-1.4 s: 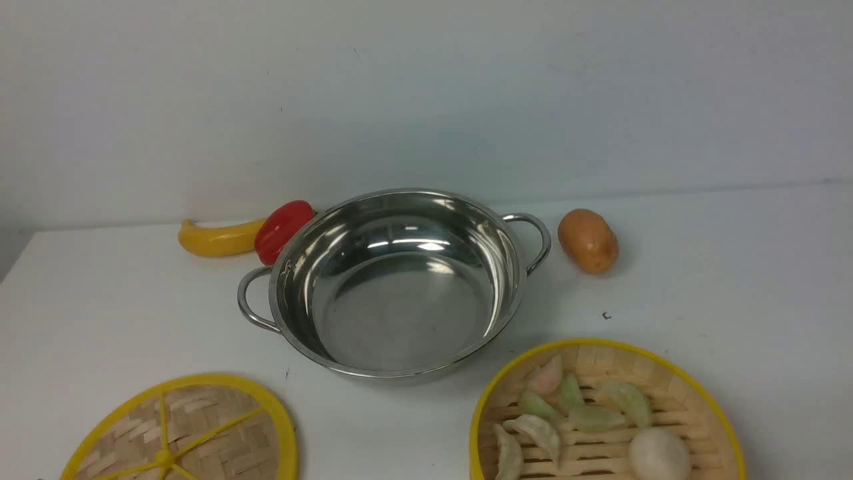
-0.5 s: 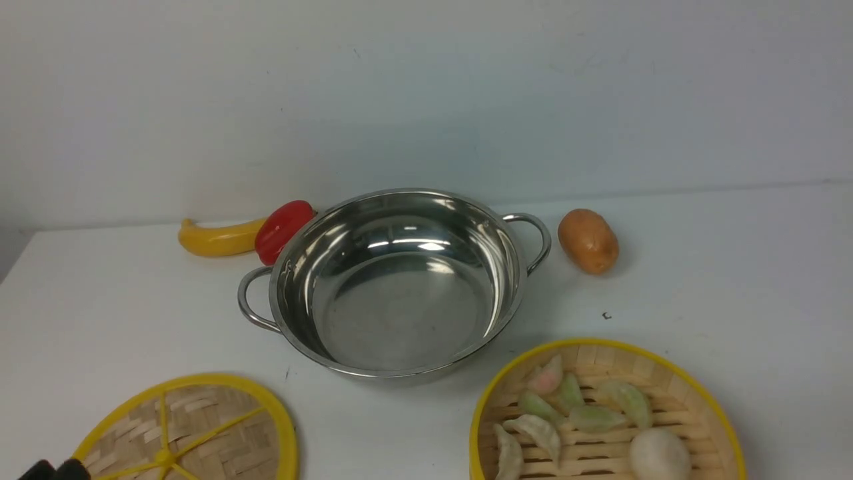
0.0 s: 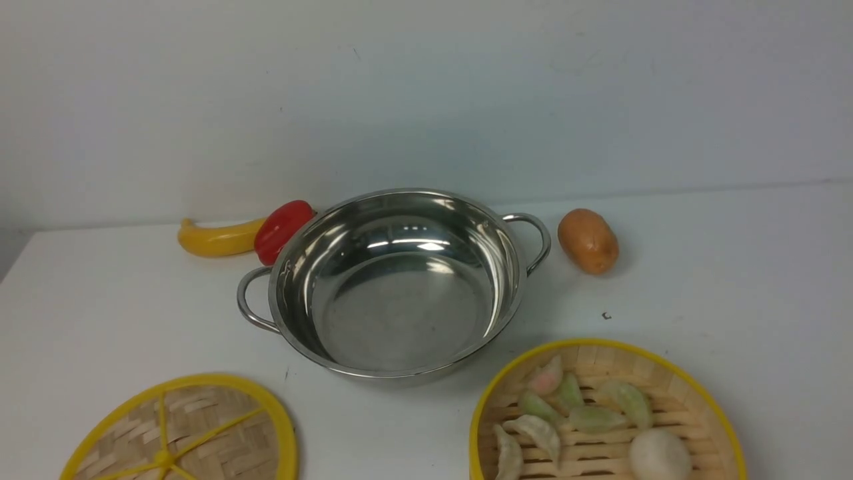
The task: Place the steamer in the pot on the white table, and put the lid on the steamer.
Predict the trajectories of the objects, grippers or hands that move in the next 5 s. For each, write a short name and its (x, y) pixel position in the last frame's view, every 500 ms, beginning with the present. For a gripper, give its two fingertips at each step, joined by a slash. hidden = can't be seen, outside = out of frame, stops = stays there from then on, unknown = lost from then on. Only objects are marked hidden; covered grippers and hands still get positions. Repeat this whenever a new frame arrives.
bamboo steamer with dumplings: (606, 455) (608, 455) (609, 455) (601, 400) (530, 265) (405, 180) (420, 192) (397, 201) (397, 247) (396, 276) (393, 285)
yellow-rimmed woven lid: (172, 465) (172, 465) (172, 465) (172, 465) (172, 465) (172, 465) (160, 477) (104, 437) (91, 429) (86, 405) (88, 343)
robot's left gripper: outside outside/(1, 453) (30, 436)/(71, 437) (78, 423)/(115, 426) (128, 429)/(162, 429) (153, 446)/(185, 446) (158, 463)/(175, 464) (96, 410)/(115, 411) (82, 406)/(102, 406) (74, 384)/(94, 385) (69, 296)/(90, 297)
robot's right gripper: outside outside (718, 446)/(748, 444) (746, 421)/(752, 419) (640, 195)/(646, 194) (506, 145)/(512, 144) (515, 155)/(520, 154) (481, 170)/(486, 169) (476, 215)/(480, 214) (473, 256)/(477, 255) (454, 257)/(481, 250)

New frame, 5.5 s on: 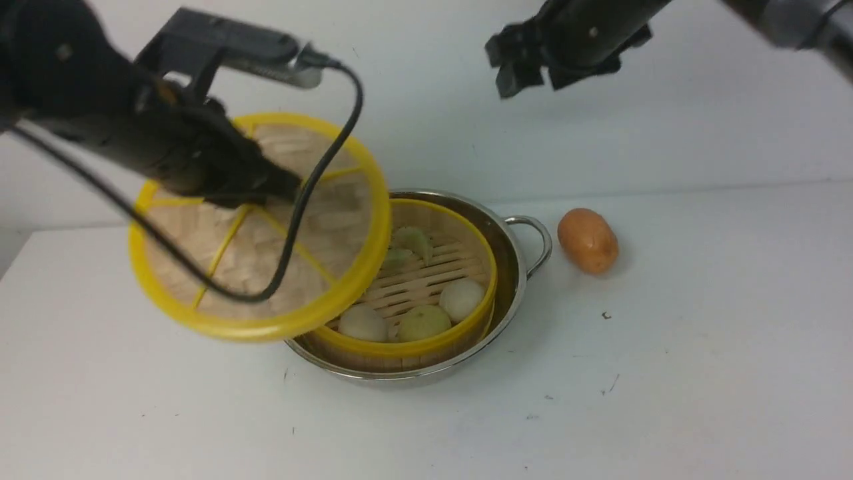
yellow-rimmed woven lid: (260, 227) (357, 227) (378, 256) (395, 272) stops
robot's left gripper: (260, 176)/(276, 179) (366, 181)/(379, 186) (388, 213)/(400, 218) (404, 231)/(416, 237) (404, 232)/(415, 237) (405, 234)/(416, 239) (396, 225)/(431, 242) (340, 70)/(361, 78) (210, 310)/(210, 310) (139, 387)/(142, 388) outside
robot's right gripper: (502, 90)/(548, 83) (580, 15)/(636, 1) (583, 31)/(638, 16) (586, 30)/(641, 14) (603, 5)/outside outside outside outside outside outside outside

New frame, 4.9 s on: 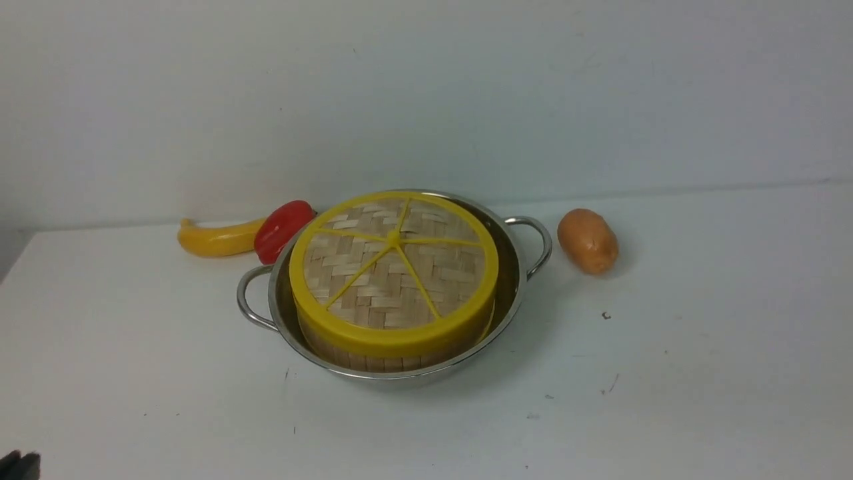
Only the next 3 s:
robot's left gripper: (27, 461)/(36, 462) outside stops

